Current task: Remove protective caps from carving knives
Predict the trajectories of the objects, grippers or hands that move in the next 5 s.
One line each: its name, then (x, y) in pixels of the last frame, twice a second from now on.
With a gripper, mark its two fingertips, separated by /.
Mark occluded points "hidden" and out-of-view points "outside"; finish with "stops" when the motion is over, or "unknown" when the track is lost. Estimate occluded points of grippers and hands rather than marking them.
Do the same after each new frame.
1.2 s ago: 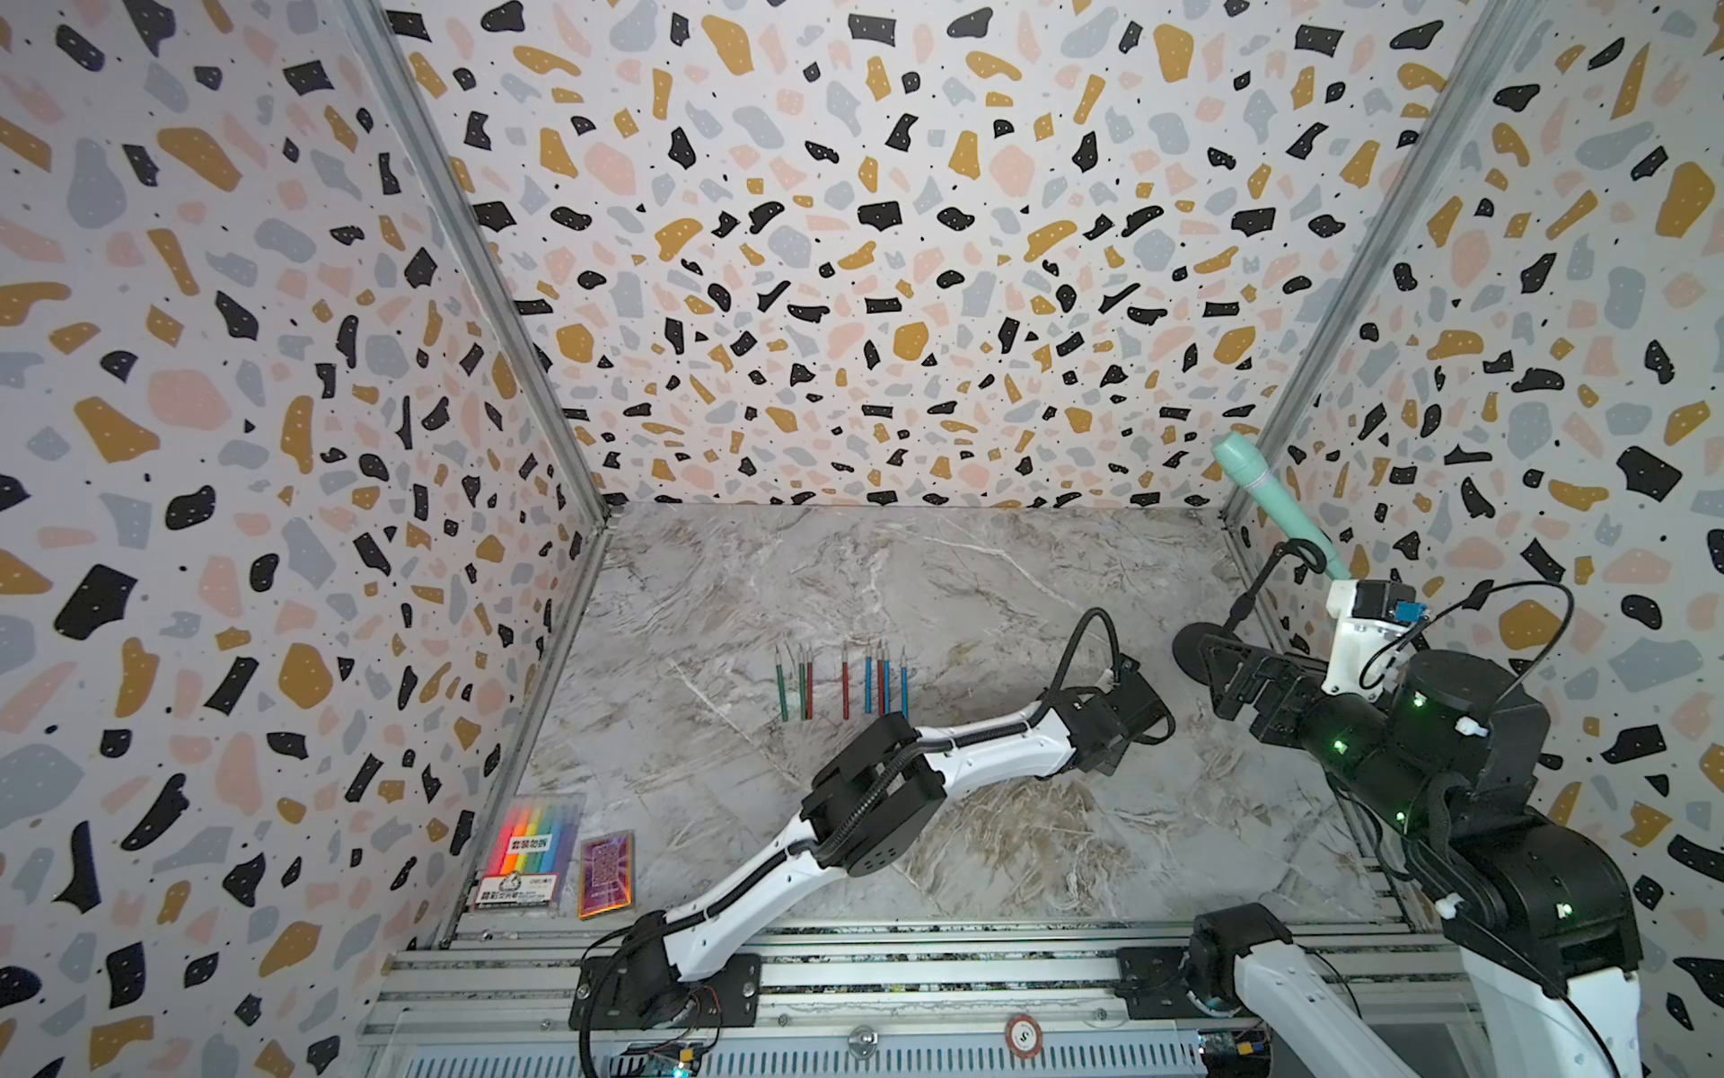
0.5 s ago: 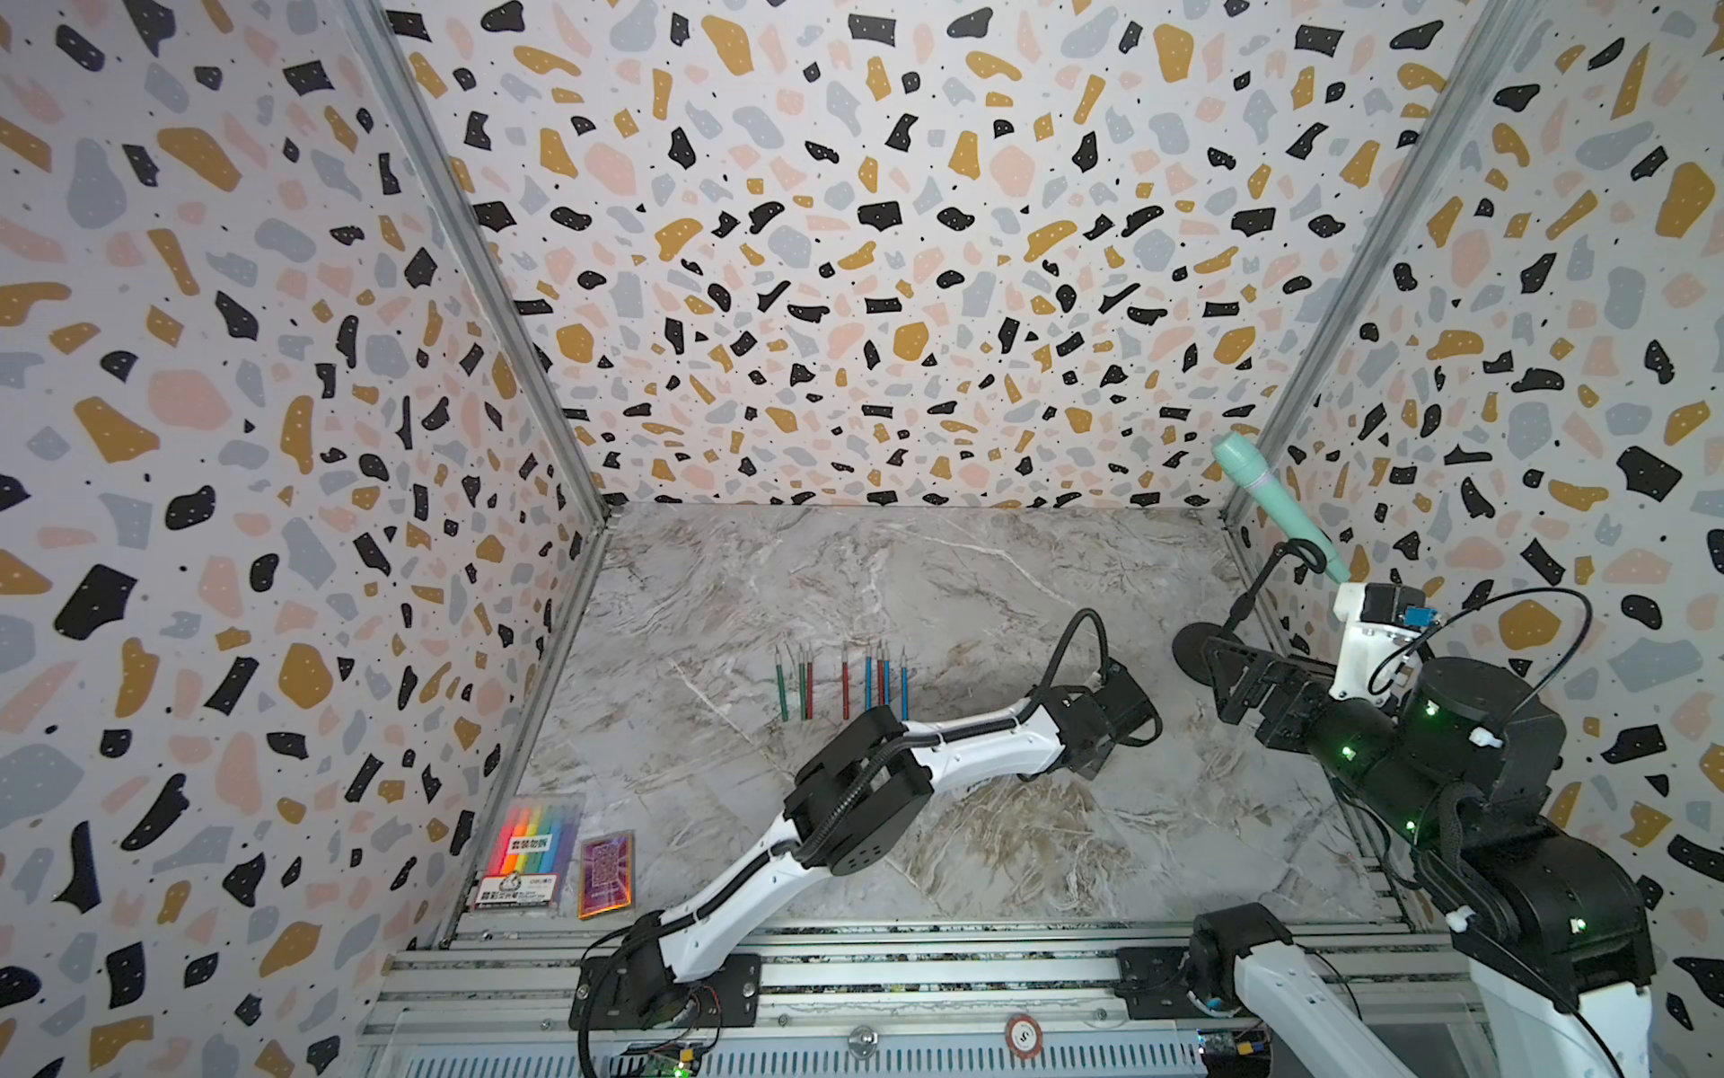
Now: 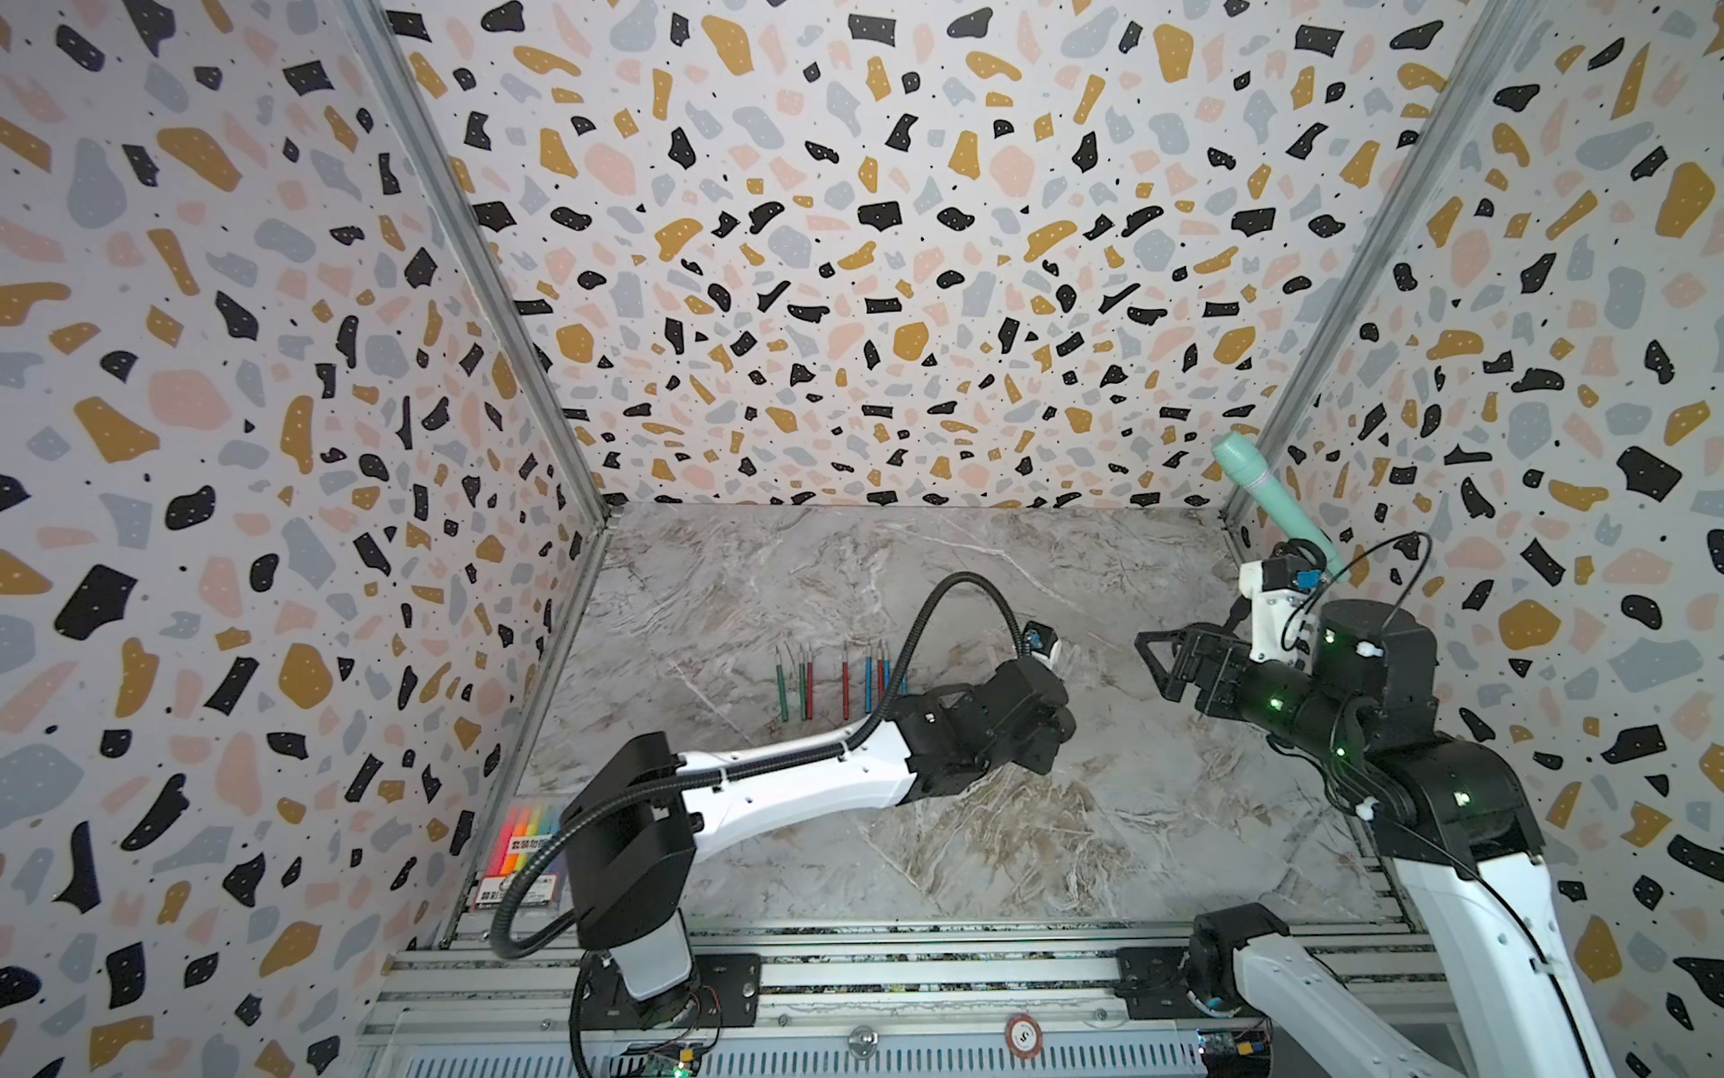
robot's left gripper: (1043, 713)/(1046, 714) (1016, 731)/(1018, 731) (1020, 732)/(1021, 732) (1024, 735)/(1026, 735) (1013, 733)/(1051, 741) (1045, 744)/(1047, 745) (1029, 768)/(1032, 769) (963, 695)/(966, 695) (937, 699)/(940, 699) (929, 694)/(939, 694) (921, 682)/(941, 683)
robot's right gripper: (1140, 635)/(1198, 649) (1064, 651)/(1098, 657) (1028, 668)/(1046, 669) (1030, 665)/(1032, 665) (1037, 667)/(1041, 667) (1033, 674)/(1036, 674) (1054, 605)/(1058, 606) (1062, 602)/(1068, 603) (1053, 638)/(1058, 638) (1046, 650)/(1051, 650) (1049, 659)/(1056, 659)

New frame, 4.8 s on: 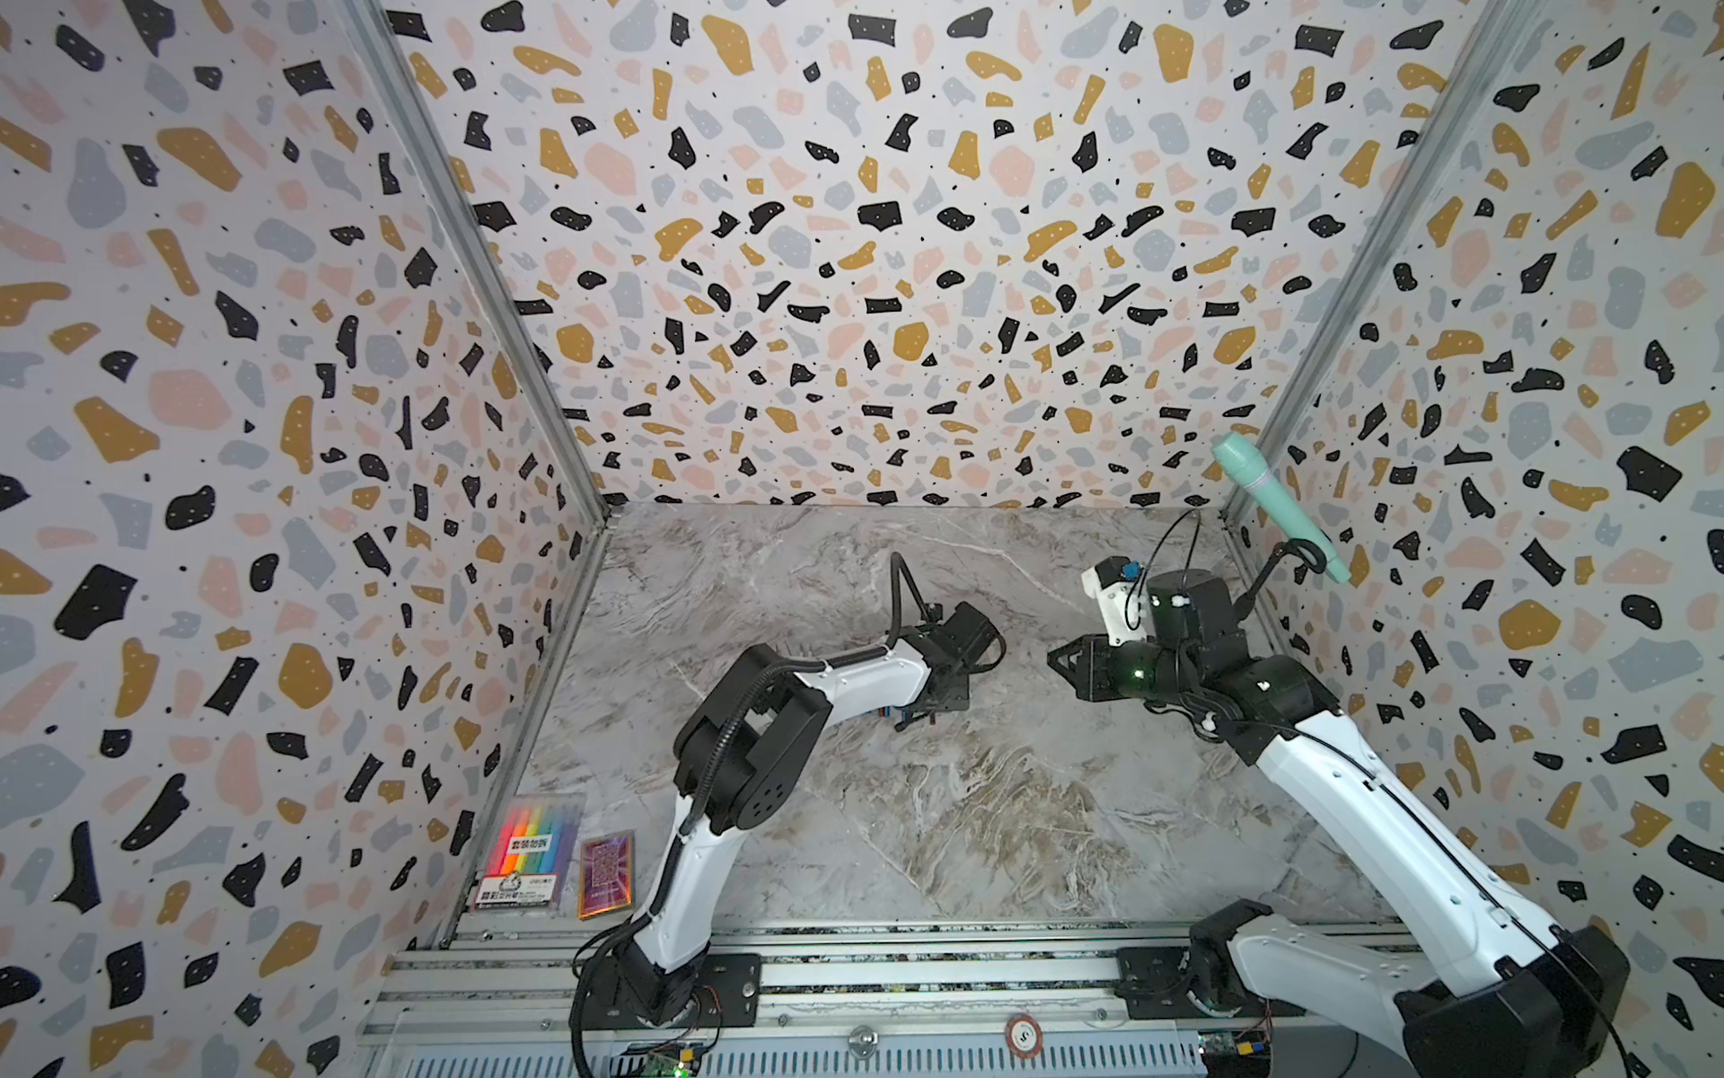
robot's left gripper: (927, 692)/(938, 693) (936, 592)/(967, 591) (809, 584)/(880, 581) (744, 624)/(824, 620) (753, 628)/(832, 626) (759, 630)/(842, 630) (719, 602)/(802, 587) (608, 667)/(681, 630) (606, 700)/(677, 670) (633, 686)/(704, 666) (631, 686)/(703, 665)
robot's right gripper: (1048, 655)/(1054, 655) (1045, 636)/(1051, 636) (1013, 645)/(1019, 644) (1003, 643)/(1009, 642) (998, 650)/(1006, 649) (993, 647)/(1012, 645) (997, 520)/(1069, 516) (1133, 670)/(1205, 683) (1137, 672)/(1207, 682) (1137, 654)/(1204, 661) (1135, 656)/(1202, 663)

